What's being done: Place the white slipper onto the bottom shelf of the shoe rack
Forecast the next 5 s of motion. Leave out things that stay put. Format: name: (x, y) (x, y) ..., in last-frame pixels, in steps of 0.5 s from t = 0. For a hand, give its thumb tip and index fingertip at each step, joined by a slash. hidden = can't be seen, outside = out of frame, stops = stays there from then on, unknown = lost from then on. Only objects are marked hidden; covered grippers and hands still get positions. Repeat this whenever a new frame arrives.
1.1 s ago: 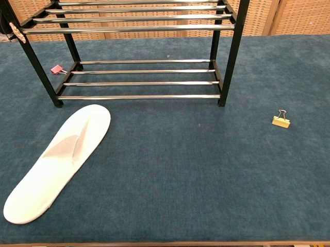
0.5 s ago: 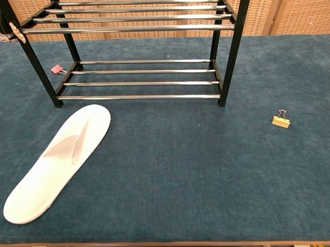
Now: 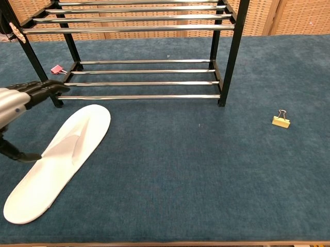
white slipper: (60, 161) (60, 161) (60, 160) (61, 153) (66, 130) (84, 118) (96, 109) (102, 98) (106, 90) (106, 85) (105, 83)
robot hand: (41, 157)/(69, 89) (64, 150)/(88, 96) (68, 139)/(80, 121) (68, 129)/(73, 123) (71, 110)/(80, 101) (91, 98)/(98, 91) (99, 90)/(105, 83) (111, 77)/(113, 74) (114, 70)/(115, 67) (111, 65)/(113, 61) (108, 64)/(109, 60)

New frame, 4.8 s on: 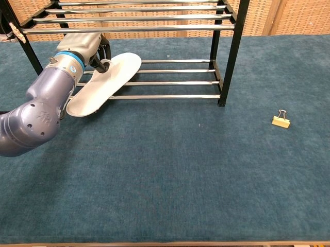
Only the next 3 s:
robot hand: (108, 64)/(109, 60) (107, 64)/(108, 60) (112, 73)/(114, 57) (110, 76)/(113, 60) (111, 86)/(115, 68) (112, 95)/(120, 75) (101, 110)/(117, 88)

